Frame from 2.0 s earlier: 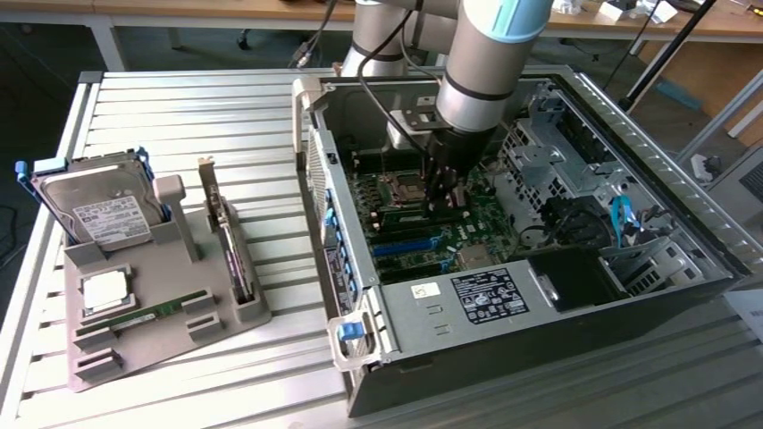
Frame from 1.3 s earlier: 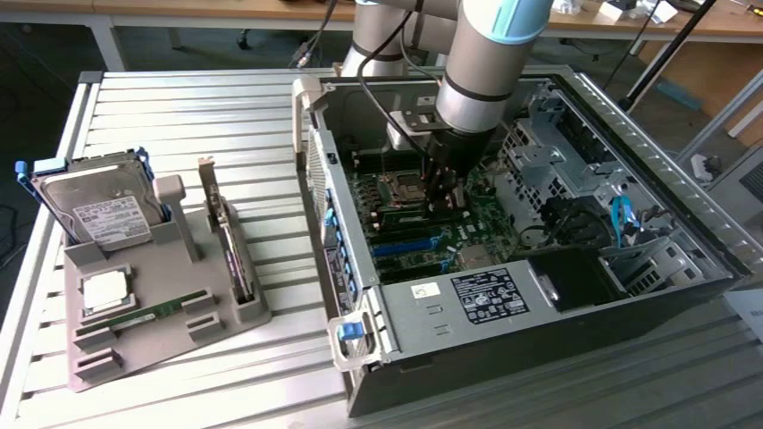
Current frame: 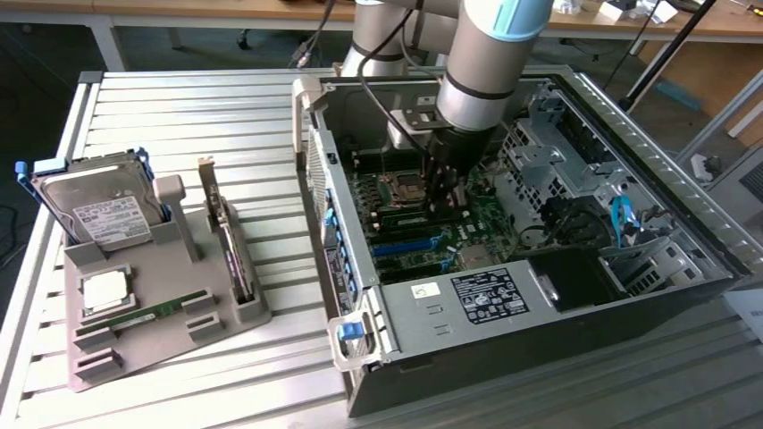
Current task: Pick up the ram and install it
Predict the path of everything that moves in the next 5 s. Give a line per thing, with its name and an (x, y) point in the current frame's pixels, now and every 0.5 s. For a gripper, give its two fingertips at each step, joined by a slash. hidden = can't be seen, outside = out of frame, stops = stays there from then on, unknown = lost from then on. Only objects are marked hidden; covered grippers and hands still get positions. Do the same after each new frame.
gripper: (432, 208)/(435, 213) (434, 205)/(436, 210) (436, 202)/(436, 203) (438, 196)/(438, 197) (441, 187)/(442, 188) (445, 179)/(445, 179) (458, 178)/(458, 179) (471, 178)/(471, 178) stops

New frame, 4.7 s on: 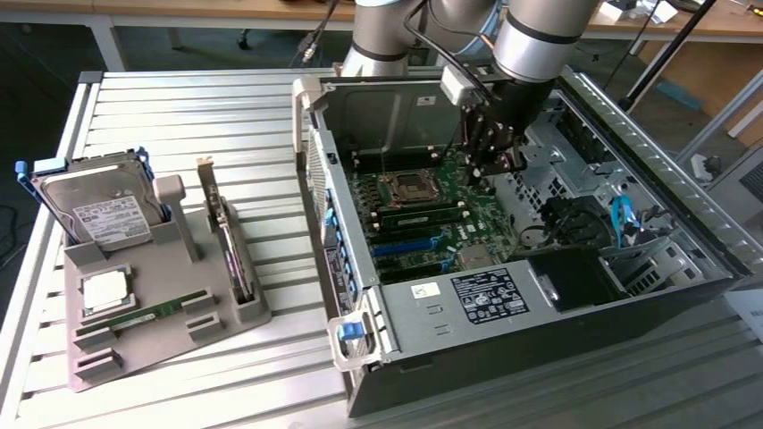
gripper: (475, 178)/(476, 178) (476, 179)/(476, 179) (477, 184)/(477, 184) (474, 188)/(475, 189) (472, 194)/(472, 194) (469, 199)/(469, 200) stops

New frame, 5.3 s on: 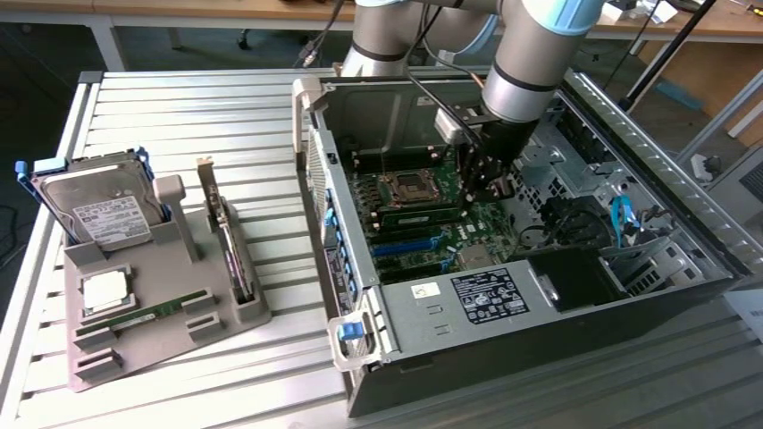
gripper: (468, 201)/(468, 202) (467, 201)/(467, 202) (459, 202)/(459, 203) (449, 204)/(449, 204) (439, 205)/(440, 205) (427, 207)/(427, 207) (417, 208)/(417, 209) stops

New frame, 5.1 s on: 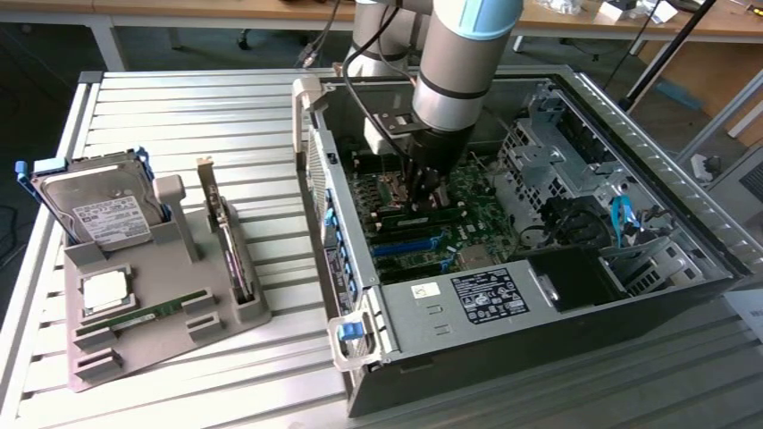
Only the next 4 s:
gripper: (415, 212)/(415, 212) (415, 212)/(415, 212) (415, 212)/(415, 212) (415, 212)/(415, 213) (415, 211)/(416, 211) (416, 208)/(417, 208) (418, 203)/(418, 203) (421, 196)/(421, 196) (423, 190)/(423, 190)

